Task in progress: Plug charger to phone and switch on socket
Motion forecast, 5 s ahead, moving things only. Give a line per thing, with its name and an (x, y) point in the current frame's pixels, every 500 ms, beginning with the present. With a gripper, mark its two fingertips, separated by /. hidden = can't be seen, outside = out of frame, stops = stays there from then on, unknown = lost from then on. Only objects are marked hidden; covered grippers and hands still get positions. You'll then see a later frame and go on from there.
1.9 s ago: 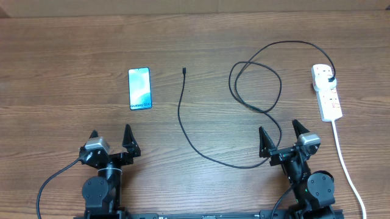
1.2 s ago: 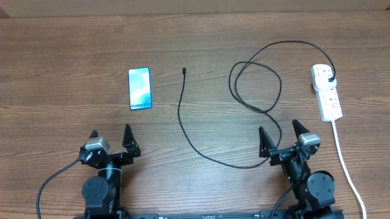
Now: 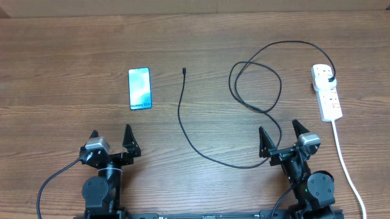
robot's left gripper: (96, 131)/(127, 126) (108, 133)/(138, 131) (92, 107)/(127, 102) (104, 92)/(134, 86) (125, 90)/(153, 89) (125, 78)/(152, 77) (125, 83)/(151, 81) (124, 85)/(149, 83) (126, 87)/(150, 84) (129, 87)/(148, 85) (129, 89)/(148, 86)

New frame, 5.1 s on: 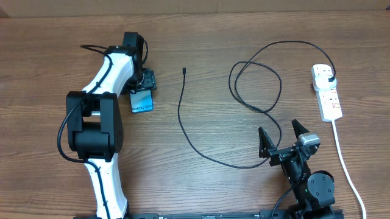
blue-screen Galaxy smartphone: (141, 91) (153, 87) (171, 84) (175, 90) (172, 91) (172, 88) (173, 88) (155, 94) (165, 91) (174, 89) (178, 89)
robot's left gripper: (130, 91)/(149, 87) (140, 78)/(159, 72) (169, 81)/(186, 71) (168, 97)/(185, 84) (167, 99)/(182, 83) (168, 96)/(182, 78) (169, 96)/(182, 78) (146, 101)/(162, 88) (157, 92)/(175, 82) (166, 92)/(182, 79) (169, 93)/(185, 80)
robot's right gripper: (262, 128)/(292, 121) (262, 128)/(292, 121) (262, 128)/(292, 121) (262, 128)/(292, 121) (262, 128)/(292, 121) (262, 128)/(292, 121) (262, 128)/(292, 121) (257, 131)/(285, 122) (248, 140)/(255, 136) (239, 142)/(248, 138) (206, 113)/(223, 111)

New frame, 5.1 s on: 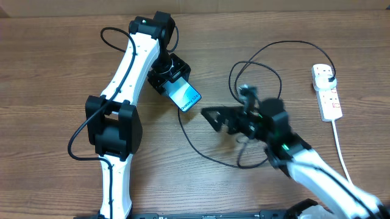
blue-screen Galaxy smartphone: (179, 89) (184, 90) (185, 88) (186, 85) (189, 85) (189, 85) (190, 85) (190, 89) (200, 86) (208, 78) (204, 75)
robot's left gripper: (169, 93)/(185, 80) (178, 95)/(192, 79) (180, 93)/(194, 78) (180, 91)/(194, 75) (182, 91)/(195, 75) (181, 91)/(195, 75) (181, 90)/(195, 75) (181, 90)/(195, 74) (184, 85)/(191, 78) (163, 93)/(174, 84) (154, 93)/(169, 87)
robot's right gripper: (201, 109)/(218, 108) (187, 99)/(204, 100) (191, 89)/(204, 93) (190, 88)/(200, 92) (188, 89)/(197, 92) (187, 90)/(192, 92) (189, 92)/(192, 93) (192, 91)/(193, 92) (197, 91)/(197, 91) (212, 84)/(212, 84) (210, 81)/(210, 81)

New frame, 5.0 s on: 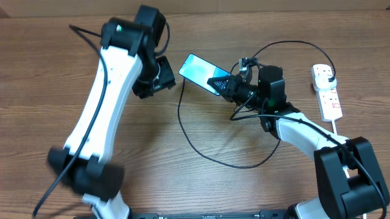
blue-screen Galaxy smartphone: (204, 75) (204, 81) (208, 84) (213, 72) (207, 66) (203, 71) (199, 73) (197, 72) (195, 71) (184, 71) (165, 71)
robot's left gripper: (154, 93)/(169, 87) (151, 128)/(175, 113) (167, 101)/(187, 84) (176, 82)/(189, 64) (186, 70)/(189, 51) (195, 69)/(194, 50) (198, 65)/(195, 48) (199, 64)/(197, 55) (198, 62)/(198, 62) (199, 63)/(199, 63) (169, 62)/(169, 62)
robot's right gripper: (210, 81)/(210, 81) (208, 88)/(208, 88) (210, 92)/(210, 92) (214, 77)/(214, 77) (208, 70)/(208, 70) (201, 76)/(201, 76) (198, 79)/(198, 79) (197, 80)/(197, 80) (196, 79)/(196, 79) (191, 74)/(195, 89) (208, 65)/(214, 76)

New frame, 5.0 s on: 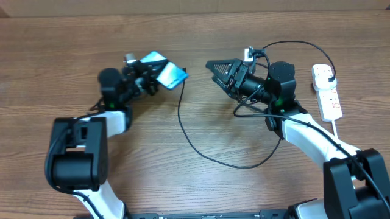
blue-screen Galaxy smartphone: (164, 71) (151, 79) (138, 79) (121, 75) (121, 75) (121, 75) (121, 75) (121, 75) (125, 77) (129, 80) (147, 82)
robot's left gripper: (166, 63)/(166, 62) (158, 74)/(158, 74) (143, 71)/(142, 71) (127, 66)/(127, 66) (127, 67)/(127, 66) (127, 67)/(127, 66) (127, 67)/(127, 66) (127, 67)/(127, 66) (127, 67)/(127, 66) (137, 72)/(137, 72) (153, 74)/(153, 73)
robot's right gripper: (207, 66)/(213, 76) (202, 81)/(211, 84) (190, 83)/(208, 83) (188, 71)/(208, 70) (179, 75)/(197, 73) (171, 77)/(193, 73) (171, 77)/(194, 73) (180, 75)/(191, 73) (188, 74)/(188, 74) (212, 79)/(212, 79) (207, 86)/(225, 85)

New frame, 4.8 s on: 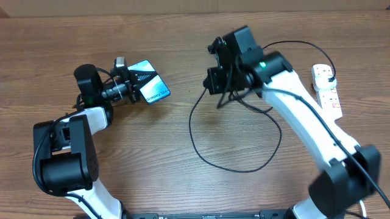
black charging cable: (256, 106) (256, 106) (256, 106) (256, 106) (256, 106) (256, 106) (256, 106) (255, 106) (255, 106) (258, 109) (259, 116)
robot's right gripper: (208, 85)/(208, 85) (201, 78)/(225, 79) (199, 73)/(224, 75) (194, 76)/(219, 76) (200, 74)/(214, 76) (204, 76)/(214, 79) (207, 77)/(214, 79) (208, 79)/(210, 79) (209, 79)/(209, 79) (217, 87)/(217, 87) (204, 101)/(204, 101)

